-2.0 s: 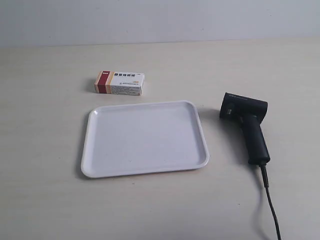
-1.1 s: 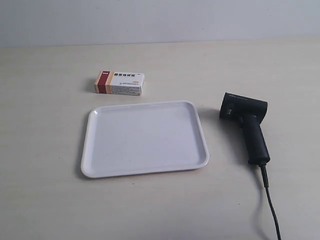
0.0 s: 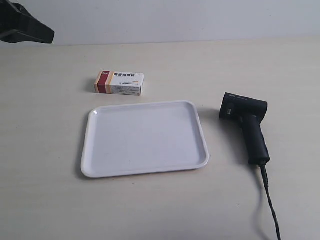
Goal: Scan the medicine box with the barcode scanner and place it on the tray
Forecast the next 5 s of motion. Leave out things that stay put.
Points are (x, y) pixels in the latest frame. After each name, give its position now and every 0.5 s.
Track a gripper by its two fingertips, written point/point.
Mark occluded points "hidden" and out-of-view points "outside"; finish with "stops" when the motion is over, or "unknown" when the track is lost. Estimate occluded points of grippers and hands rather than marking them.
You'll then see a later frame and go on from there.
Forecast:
robot's left gripper: (51, 36)/(52, 36) (53, 35)/(53, 35) (56, 33)/(56, 33) (82, 48)/(82, 48) (98, 42)/(111, 61) (100, 44)/(115, 73) (97, 19)/(111, 55) (114, 25)/(118, 58) (121, 50)/(117, 80) (125, 50)/(122, 80) (123, 54)/(120, 83)
robot's right gripper: outside outside outside outside outside outside outside (304, 111)/(304, 111) (294, 118)/(294, 118) stops

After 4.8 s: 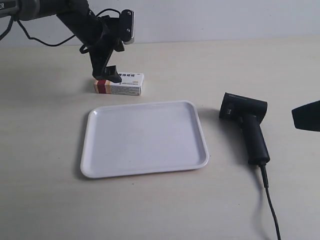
white and red medicine box: (119, 83) (119, 83) (119, 83) (119, 83) (119, 83) (118, 83) (118, 84) (117, 84) (111, 81) (98, 82) (89, 94)
robot's left gripper: (122, 52)/(120, 81) (123, 61)/(120, 90) (124, 65)/(122, 93) (124, 67)/(122, 95) (123, 66)/(123, 93) (124, 67)/(125, 94) (125, 67)/(125, 94) (122, 76)/(122, 94) (119, 78)/(118, 96) (105, 63)/(104, 81) (99, 86)/(95, 105)
robot's right gripper: (293, 119)/(294, 119) (294, 118)/(294, 118) (294, 117)/(294, 117) (294, 117)/(294, 117) (294, 117)/(294, 117) (294, 117)/(294, 117) (294, 117)/(294, 117) (294, 117)/(294, 117) (294, 113)/(294, 113) (298, 91)/(298, 91) (310, 96)/(310, 96)

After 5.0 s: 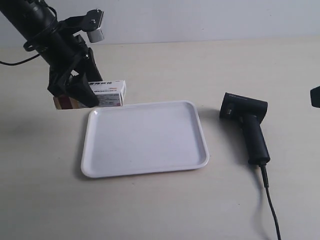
white and red medicine box: (90, 95) (103, 104) (108, 106) (109, 104) (111, 102) (113, 99) (114, 98) (116, 97) (123, 97) (129, 96) (130, 94)
black barcode scanner: (249, 124) (249, 124) (249, 124) (249, 124) (249, 124) (249, 124) (252, 124) (251, 122) (236, 114) (224, 109) (221, 112)
robot's left gripper: (100, 86)/(95, 106) (117, 93)/(109, 116) (120, 96)/(109, 120) (121, 94)/(111, 118) (122, 89)/(114, 113) (123, 89)/(115, 113) (124, 87)/(117, 111) (125, 84)/(118, 109) (127, 84)/(123, 107) (134, 85)/(131, 109) (135, 83)/(131, 107)
robot's right gripper: (311, 98)/(312, 98) (269, 115)/(294, 120) (250, 123)/(280, 132) (234, 120)/(263, 129) (236, 113)/(269, 125) (235, 120)/(267, 131) (240, 129)/(259, 135) (241, 125)/(261, 131) (221, 120)/(242, 122) (206, 116)/(226, 117) (205, 123)/(225, 124)

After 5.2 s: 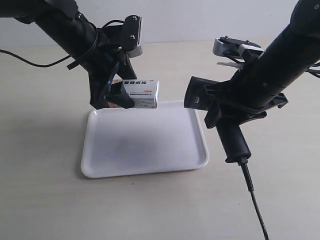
white and red medicine box: (130, 94) (130, 93) (130, 93) (122, 91) (122, 94) (128, 119) (129, 124) (130, 122) (130, 122) (131, 123) (132, 128)
black barcode scanner: (221, 113) (224, 115) (225, 115) (226, 115) (238, 119) (250, 119) (246, 123) stops
robot's left gripper: (135, 82)/(132, 106) (134, 82)/(131, 106) (134, 82)/(131, 106) (127, 81)/(123, 105) (129, 84)/(127, 108) (133, 107)/(136, 129) (133, 113)/(136, 136) (134, 112)/(137, 135) (135, 111)/(137, 134) (135, 111)/(138, 134) (136, 120)/(139, 142)
robot's right gripper: (205, 124)/(225, 125) (208, 125)/(228, 126) (209, 125)/(229, 126) (210, 124)/(230, 125) (224, 128)/(245, 127) (235, 127)/(255, 127) (232, 131)/(252, 132) (232, 131)/(252, 132) (230, 131)/(254, 132) (227, 133)/(260, 135) (231, 113)/(267, 116)

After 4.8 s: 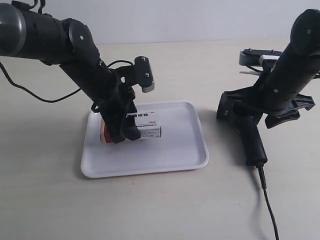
white and red medicine box: (131, 127) (132, 130) (133, 132) stops
robot's left gripper: (135, 115)/(138, 138) (136, 120)/(139, 142) (138, 122)/(140, 144) (139, 100)/(144, 130) (126, 61)/(126, 61) (75, 22)/(75, 23) outside outside outside outside outside
robot's right gripper: (229, 123)/(264, 125) (232, 107)/(269, 110) (233, 107)/(270, 111) (233, 107)/(270, 111) (257, 101)/(258, 101) outside outside stops

